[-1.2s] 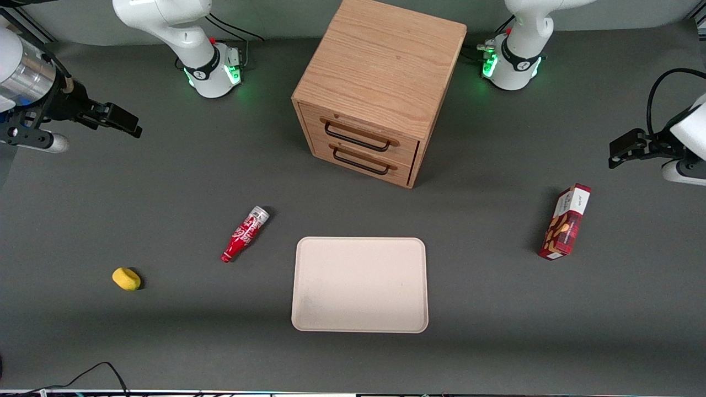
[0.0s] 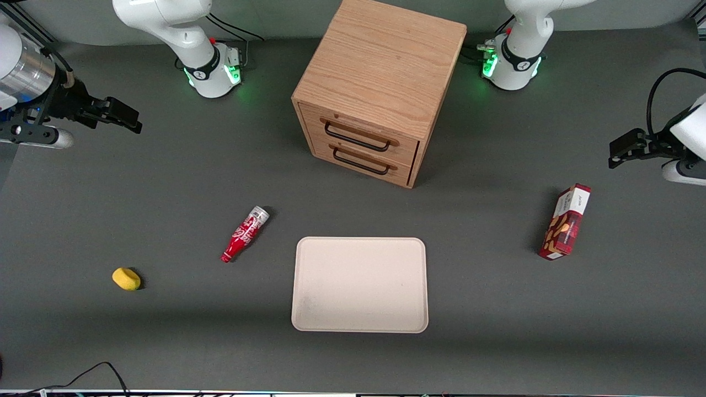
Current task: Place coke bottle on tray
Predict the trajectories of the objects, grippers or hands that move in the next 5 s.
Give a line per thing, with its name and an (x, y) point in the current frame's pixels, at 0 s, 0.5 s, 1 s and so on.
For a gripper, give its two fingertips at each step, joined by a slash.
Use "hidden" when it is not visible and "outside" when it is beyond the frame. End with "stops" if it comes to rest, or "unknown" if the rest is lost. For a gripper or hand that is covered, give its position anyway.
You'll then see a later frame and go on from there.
red coke bottle: (246, 233) (246, 233) (246, 233) (246, 233) (246, 233) (245, 234) (244, 235) (218, 234) (214, 230) (268, 244) (291, 254)
gripper: (97, 124)/(138, 129) (107, 124)/(149, 129) (181, 178)/(213, 196) (222, 221)/(245, 242) (234, 227)/(255, 246) (239, 227)/(258, 243) (242, 231)/(254, 242) (216, 234)/(233, 242) (193, 230)/(215, 234) (269, 242)/(289, 243) (299, 257)/(316, 258)

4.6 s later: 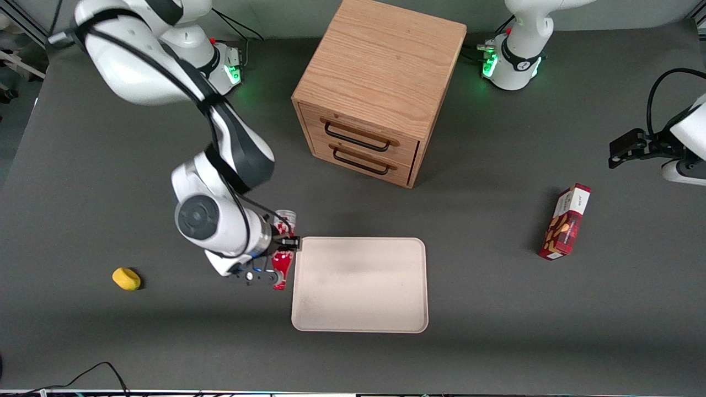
red coke bottle: (284, 248) (293, 255) (302, 262) (310, 268) (318, 268) stops
gripper: (277, 248)/(297, 248) (302, 258)/(320, 258) (307, 261)/(324, 262) (304, 271)/(320, 271) (308, 268)/(329, 268) (304, 268)/(332, 268) (303, 269)/(332, 269) (303, 271)/(331, 271) (254, 262)/(289, 263) (109, 181)/(154, 190) (71, 132)/(111, 143)

